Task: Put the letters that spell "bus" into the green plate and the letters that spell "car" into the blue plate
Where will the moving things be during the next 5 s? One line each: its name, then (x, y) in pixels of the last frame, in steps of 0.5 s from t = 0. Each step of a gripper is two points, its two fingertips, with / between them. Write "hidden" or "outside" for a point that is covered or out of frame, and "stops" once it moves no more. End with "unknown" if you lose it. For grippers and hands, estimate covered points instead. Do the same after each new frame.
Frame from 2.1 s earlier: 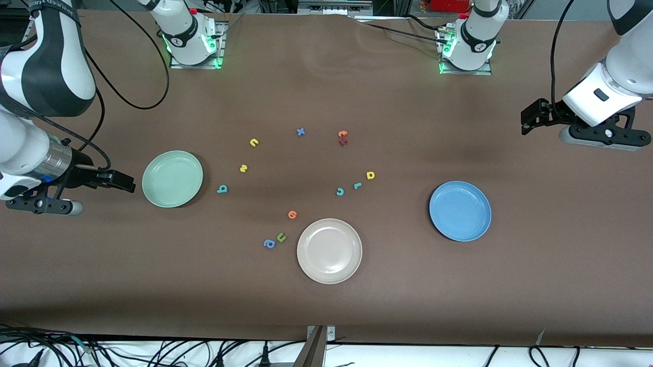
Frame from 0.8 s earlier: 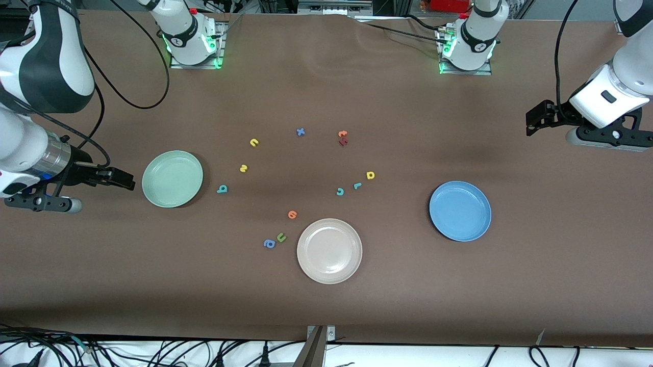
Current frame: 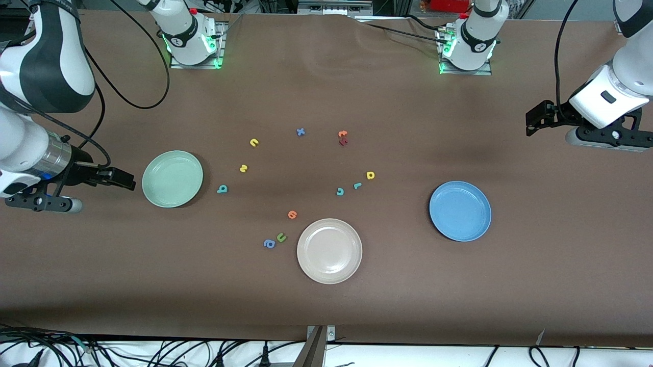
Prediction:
robot's left gripper: (528, 132)/(568, 136) (528, 132)/(568, 136) (527, 131)/(567, 136) (525, 132)/(566, 137) (524, 134)/(564, 138) (524, 134)/(564, 138) (520, 129)/(559, 134) (466, 125)/(500, 135) (393, 158)/(421, 172) (353, 177)/(376, 190) (335, 177)/(354, 187)
robot's right gripper: (99, 183)/(133, 187) (97, 184)/(131, 187) (93, 185)/(128, 188) (98, 185)/(133, 188) (101, 184)/(137, 187) (103, 183)/(138, 186) (103, 183)/(138, 186) (118, 180)/(152, 184) (180, 164)/(210, 173) (216, 153)/(242, 160) (234, 141)/(255, 151)

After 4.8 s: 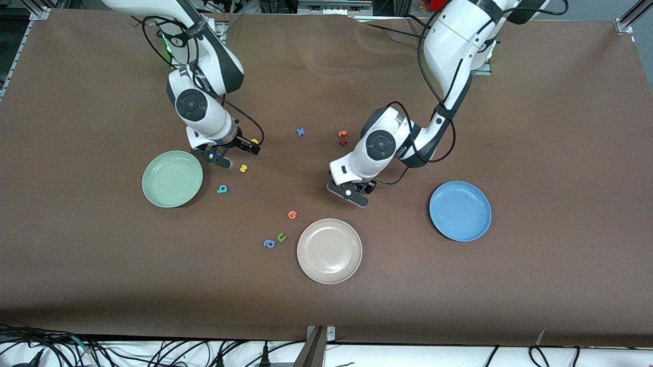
robot's left gripper: (336, 176)/(357, 187) (333, 180)/(351, 190) (333, 185)/(348, 194) (336, 189)/(342, 192) (361, 191)/(368, 195) (414, 193)/(421, 196) (443, 197)/(453, 203) (413, 187)/(436, 203) (360, 179)/(384, 190) (348, 180)/(367, 189) (353, 182)/(366, 188)
robot's right gripper: (232, 142)/(254, 152) (241, 142)/(258, 152) (248, 142)/(263, 151) (251, 140)/(264, 147) (252, 139)/(263, 145) (250, 140)/(262, 146) (250, 140)/(260, 145) (252, 142)/(258, 145) (226, 147)/(233, 150) (172, 167)/(179, 169) (163, 176)/(172, 177)

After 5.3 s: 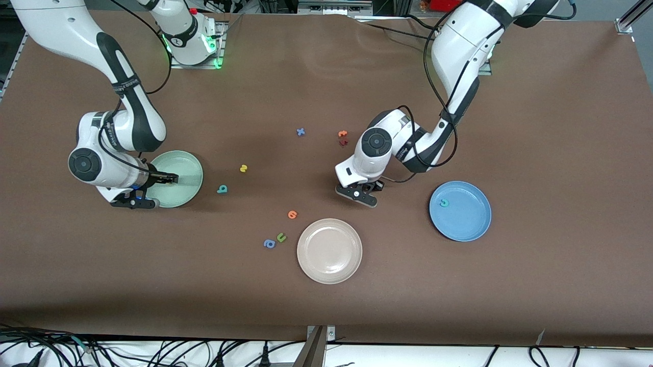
teal letter b: (222, 189) (222, 189) (222, 189) hidden hidden hidden hidden hidden hidden hidden (192, 183)
robot's left gripper: (357, 184)/(362, 186) (371, 194)/(376, 196) (426, 207)/(431, 210) (441, 206)/(450, 215) (396, 185)/(418, 201) (370, 173)/(394, 183) (357, 165)/(377, 172) (362, 167)/(381, 173) (366, 168)/(376, 171) stops
robot's right gripper: (159, 179)/(175, 180) (177, 174)/(205, 181) (208, 179)/(231, 189) (216, 181)/(235, 189) (217, 182)/(231, 188) (222, 184)/(229, 188) (222, 185)/(228, 188) (206, 185)/(213, 188) (181, 174)/(188, 177) (180, 174)/(196, 178) (198, 167)/(224, 177)

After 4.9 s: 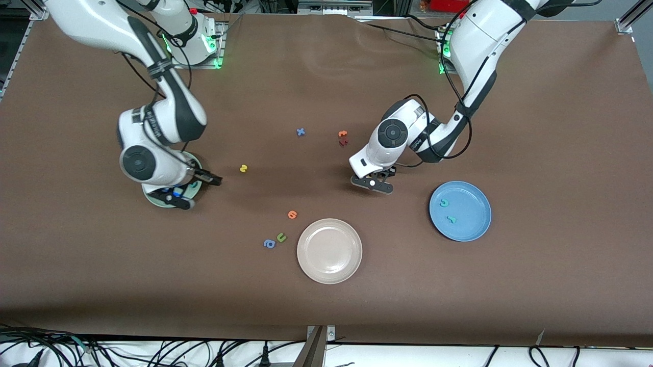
yellow letter s: (244, 168) hidden hidden hidden hidden hidden hidden (183, 166) stops
robot's left gripper: (365, 170)/(374, 173) (369, 175)/(377, 177) (408, 186)/(416, 189) (453, 195)/(461, 200) (453, 193)/(467, 202) (454, 170)/(479, 186) (494, 140)/(527, 157) (522, 150)/(562, 160) (520, 127)/(558, 134) (521, 118)/(559, 124) (521, 118)/(559, 124)
robot's right gripper: (191, 169)/(217, 179) (224, 163)/(248, 173) (233, 162)/(254, 171) (240, 167)/(248, 170) (236, 168)/(242, 170) (175, 169)/(182, 171) (177, 166)/(183, 167) (161, 169)/(184, 173) (130, 170)/(161, 176) (95, 160)/(130, 166) (55, 135)/(96, 141)

